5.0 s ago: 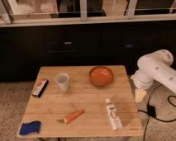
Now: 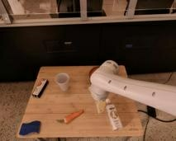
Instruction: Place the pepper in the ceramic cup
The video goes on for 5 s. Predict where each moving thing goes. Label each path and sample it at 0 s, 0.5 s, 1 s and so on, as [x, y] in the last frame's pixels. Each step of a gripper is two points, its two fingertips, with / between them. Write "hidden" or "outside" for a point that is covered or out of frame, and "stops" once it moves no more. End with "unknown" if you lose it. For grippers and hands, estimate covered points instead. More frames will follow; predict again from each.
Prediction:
robot's right gripper: [99, 113]/[89, 93] [94, 114]/[85, 95] [89, 115]/[79, 97] [85, 116]/[75, 98] [82, 118]/[72, 100] [79, 118]/[69, 102] [78, 119]/[68, 103] [78, 119]/[67, 103] [78, 120]/[67, 104] [77, 120]/[66, 105] [77, 121]/[66, 106]

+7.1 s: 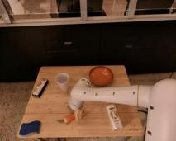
orange-red pepper with green stem: [71, 117] [71, 117] [70, 115] [70, 113] [70, 111] [70, 106] [70, 100] [70, 94] [71, 89] [70, 86] [70, 83]
robot's right gripper: [76, 121]/[66, 106] [75, 120]/[68, 110] [72, 115]/[72, 114] [72, 115]/[72, 114] [74, 113]/[71, 108] [74, 109]/[71, 104] [75, 102]/[72, 97] [74, 98]/[72, 93] [75, 92]/[73, 88] [74, 88]/[72, 83] [74, 85]/[72, 81]

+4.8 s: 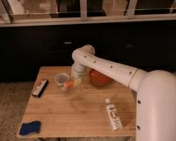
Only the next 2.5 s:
orange-red pepper with green stem: [70, 84] [69, 81] [67, 79] [66, 76] [67, 76] [72, 77]
robot's right gripper: [74, 87]/[72, 83] [73, 84]/[71, 80] [72, 82]/[69, 77] [72, 82]/[68, 73] [72, 81]/[67, 71] [69, 78]/[67, 74]

